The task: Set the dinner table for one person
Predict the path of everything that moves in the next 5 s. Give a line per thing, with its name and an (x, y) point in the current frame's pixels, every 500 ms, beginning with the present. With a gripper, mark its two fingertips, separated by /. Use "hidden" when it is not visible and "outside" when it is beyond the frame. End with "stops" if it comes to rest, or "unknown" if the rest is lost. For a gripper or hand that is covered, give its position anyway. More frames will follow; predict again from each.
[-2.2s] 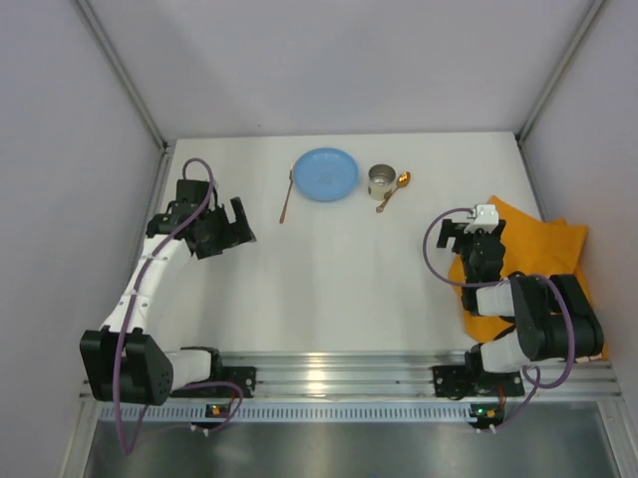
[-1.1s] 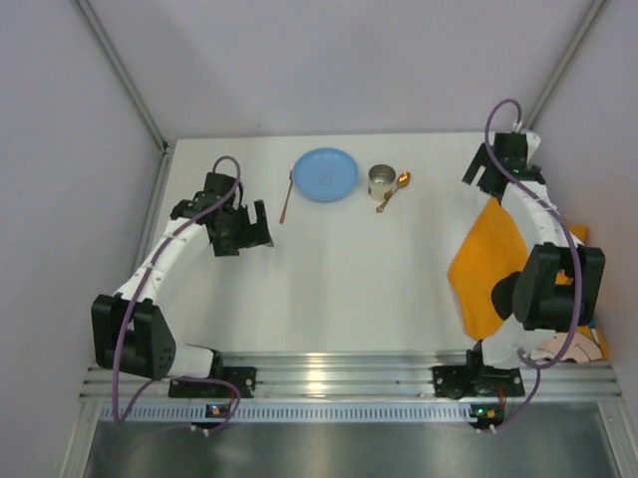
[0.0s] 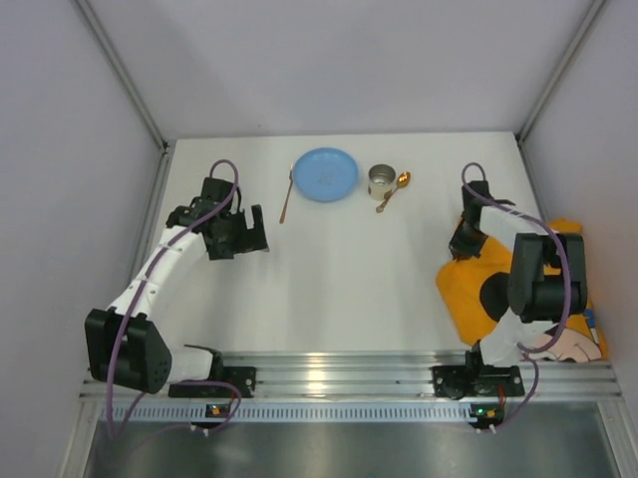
orange Mickey Mouse placemat: (520, 286) (419, 283) (362, 285) (352, 287) (352, 287) (353, 286) (355, 280) stops
robot's left gripper: (234, 256)/(267, 249) (213, 247)/(249, 240) (198, 256)/(236, 248) (203, 260)/(240, 253) (222, 254)/(252, 242) (243, 247)/(267, 235) (280, 224)/(280, 224) (234, 219)/(269, 217) (233, 251)/(265, 244) (246, 291)/(276, 281) (267, 243)/(295, 236)
robot's right gripper: (455, 259)/(456, 259) (343, 240)/(343, 240) (275, 253)/(277, 253) (287, 259)/(322, 261) (347, 283)/(381, 286) (372, 269)/(406, 277) (371, 271)/(404, 277) (369, 273)/(402, 279) (376, 285)/(410, 291) (386, 296)/(419, 301) (375, 279)/(409, 284)

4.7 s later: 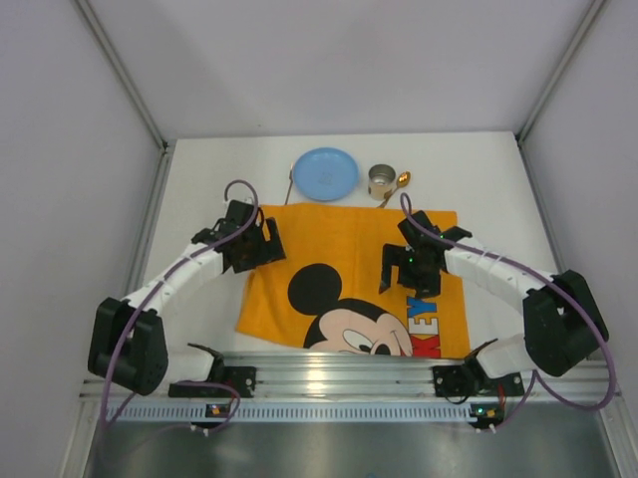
orange Mickey Mouse placemat: (353, 280) (353, 280) (353, 280) (341, 288) (337, 289) stops
blue plate: (326, 174) (326, 174) (326, 174) (326, 174) (326, 174) (321, 179) (317, 186) (324, 184) (323, 208) (338, 279) (339, 299)
robot's left gripper: (256, 266)/(285, 257) (270, 230)/(299, 224) (284, 262)/(311, 257) (266, 283)/(293, 269) (272, 207)/(305, 200) (276, 196)/(303, 193) (271, 196)/(290, 194) (293, 181)/(293, 181) (291, 205)/(291, 205) (306, 273)/(307, 273) (281, 250)/(313, 249)
robot's right gripper: (382, 291)/(415, 296) (375, 278)/(409, 284) (377, 281)/(411, 286) (380, 284)/(414, 286) (372, 263)/(404, 265) (393, 255)/(427, 260) (398, 243)/(432, 249) (398, 241)/(433, 247) (395, 236)/(430, 240) (393, 246)/(427, 248) (392, 246)/(425, 248)

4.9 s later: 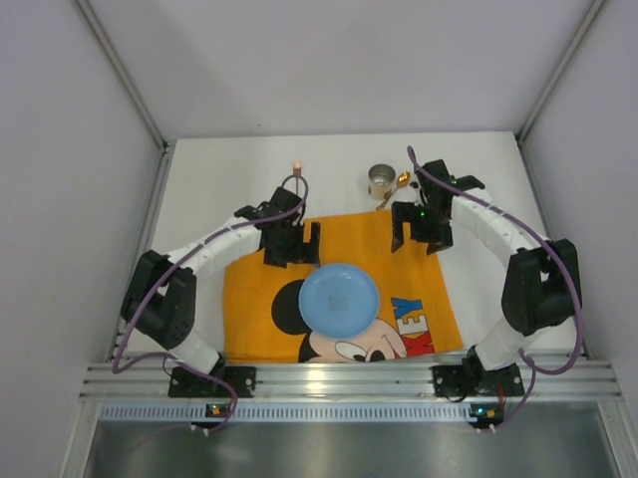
orange Mickey Mouse placemat: (336, 290) (336, 288) (334, 280) (332, 270) stops
blue plate: (339, 300) (339, 298) (336, 290) (332, 279) stops
copper fork: (297, 191) (297, 191) (297, 191) (297, 191) (297, 191) (297, 191) (300, 191) (288, 172) (268, 152) (265, 209) (281, 279)
robot's left gripper: (287, 265)/(318, 265) (261, 251)/(290, 247) (261, 231)/(289, 227) (261, 222)/(289, 216) (263, 183)/(291, 174) (291, 174)/(309, 170) (299, 180)/(301, 180) (286, 172)/(286, 172) (263, 108)/(263, 108) (271, 224)/(271, 224) (283, 264)/(283, 264)
robot's right gripper: (394, 250)/(427, 252) (398, 236)/(399, 236) (402, 235)/(402, 236) (402, 223)/(402, 223) (399, 218)/(419, 227) (403, 235)/(424, 244) (404, 237)/(426, 247) (407, 247)/(428, 256) (405, 241)/(426, 250) (402, 219)/(423, 229) (398, 193)/(419, 203)

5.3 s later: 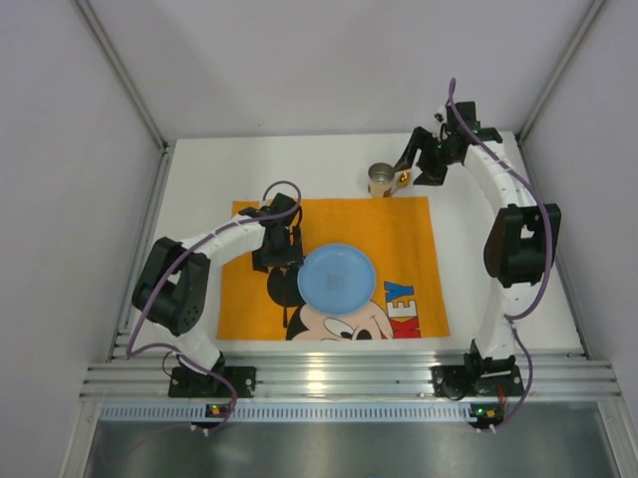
metal cup: (381, 180) (381, 180) (385, 172) (403, 197) (405, 213) (405, 218) stops
gold spoon: (394, 191) (394, 191) (394, 191) (394, 191) (394, 191) (394, 191) (394, 191) (394, 191) (393, 191) (392, 187) (391, 162)
robot's left gripper: (269, 270)/(296, 268) (261, 251)/(294, 248) (251, 245)/(284, 243) (256, 239)/(289, 237) (255, 239)/(288, 237) (256, 234)/(289, 232) (252, 235)/(285, 232) (243, 247)/(275, 241) (236, 245)/(267, 236) (235, 243)/(264, 234) (237, 230)/(266, 221)
robot's right gripper: (392, 172)/(412, 183) (378, 176)/(392, 183) (391, 175)/(392, 176) (420, 199)/(420, 199) (409, 220)/(427, 225) (401, 139)/(421, 146) (386, 185)/(402, 190) (388, 187)/(402, 191) (389, 194)/(392, 195) (393, 193)/(393, 193) (391, 148)/(391, 148)

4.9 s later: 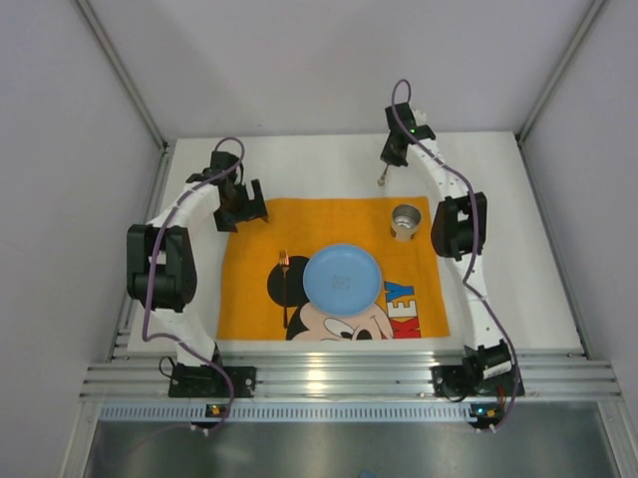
gold spoon: (390, 163) (402, 150) (412, 272) (407, 280) stops
robot's left gripper: (237, 230)/(266, 220) (230, 221)/(261, 212) (232, 215)/(263, 205) (239, 213)/(272, 205) (225, 210)/(258, 203) (210, 240)/(242, 238) (204, 235)/(236, 230) stops
robot's right gripper: (389, 162)/(390, 162) (402, 154)/(402, 154) (412, 271)/(413, 271) (405, 281)/(406, 281) (397, 254)/(432, 254) (432, 229)/(469, 234) (445, 229)/(484, 238) (448, 241)/(483, 245) (441, 228)/(476, 226) stops

